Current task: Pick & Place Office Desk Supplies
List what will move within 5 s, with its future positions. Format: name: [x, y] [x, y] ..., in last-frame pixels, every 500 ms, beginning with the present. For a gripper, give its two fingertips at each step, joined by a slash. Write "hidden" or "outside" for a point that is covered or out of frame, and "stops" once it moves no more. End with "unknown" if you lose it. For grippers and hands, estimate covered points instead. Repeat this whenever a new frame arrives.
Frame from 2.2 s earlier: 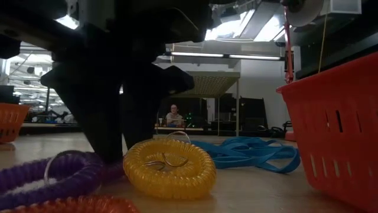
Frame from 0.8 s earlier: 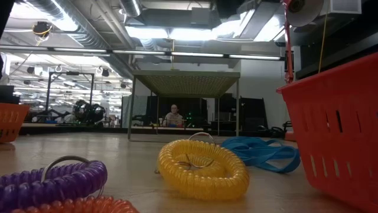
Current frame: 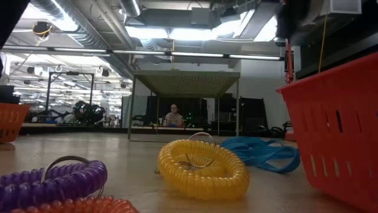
purple coil keychain: [48, 185] [48, 185] [48, 185] [48, 185] [48, 185] [48, 185] [52, 178] [57, 170] [139, 68] [230, 11] hidden
orange-red coil keychain: [74, 208] [74, 208] [74, 208] [74, 208] [74, 208] [74, 208] [82, 209] [91, 211] stops
left gripper: outside [354, 89]/[343, 89] [357, 101]/[337, 98] outside [130, 57]/[148, 51] [61, 114]/[95, 121] [53, 151]/[86, 156] [59, 184]/[89, 183] [128, 107]/[145, 103] outside outside

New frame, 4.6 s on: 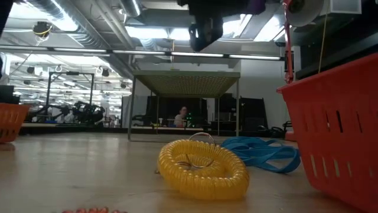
left gripper: outside outside outside outside outside outside outside outside [357, 157]/[328, 148] outside [43, 82]/[53, 77]

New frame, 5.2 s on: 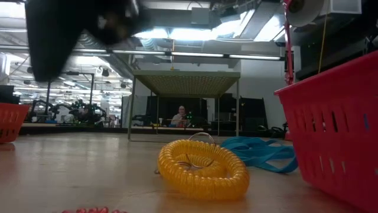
left gripper: [43, 82]/[53, 77] [94, 125]/[104, 124] [58, 177]/[89, 186] [41, 212]/[72, 210] [90, 202]/[115, 189] [86, 212]/[111, 201] [22, 212]/[43, 211] [18, 212]/[38, 212] outside outside outside

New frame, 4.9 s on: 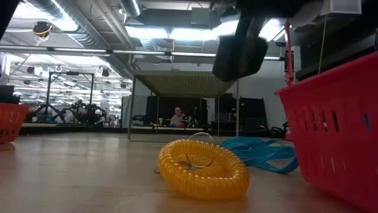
left gripper: outside [377, 31]/[376, 34] outside outside outside outside outside [202, 99]/[211, 86] [177, 141]/[177, 134] [192, 142]/[183, 137] [198, 146]/[182, 140]

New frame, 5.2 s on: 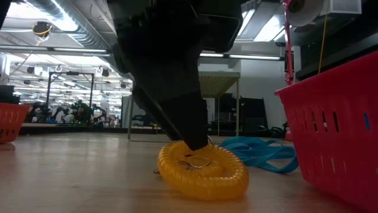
yellow coil keychain: [203, 170] [222, 166] [253, 41] [322, 46] [363, 65] [361, 105] [358, 146] [357, 170] stops
yellow coil keychain: [194, 172] [194, 172] [194, 172] [194, 172] [194, 172] [194, 172] [194, 172] [198, 163] [209, 141] [248, 78] [318, 16]
left gripper: [198, 149]/[180, 142] [207, 147]/[201, 144] [227, 30]/[221, 27] [310, 34]/[303, 34] [335, 52]/[331, 51] [276, 92]/[280, 84] [217, 131]/[228, 116] [185, 152]/[199, 135] [193, 145]/[202, 134] [198, 141]/[204, 133] outside

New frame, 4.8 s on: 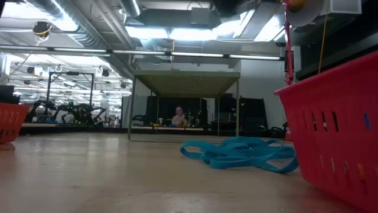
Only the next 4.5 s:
yellow coil keychain: [357, 170] [357, 170] [352, 170] [348, 170] stops
yellow coil keychain: [297, 3] [351, 36] [343, 83] [337, 121] stops
left gripper: outside [361, 13]/[354, 17] [369, 14]/[361, 17] [376, 15]/[366, 18] outside [130, 52]/[134, 47] [117, 53]/[121, 48] [109, 55]/[112, 50] stops
right gripper: outside outside outside outside outside [270, 63]/[300, 72] [273, 108]/[298, 112] [276, 138]/[297, 139] [277, 141]/[294, 142] [271, 144]/[281, 143]

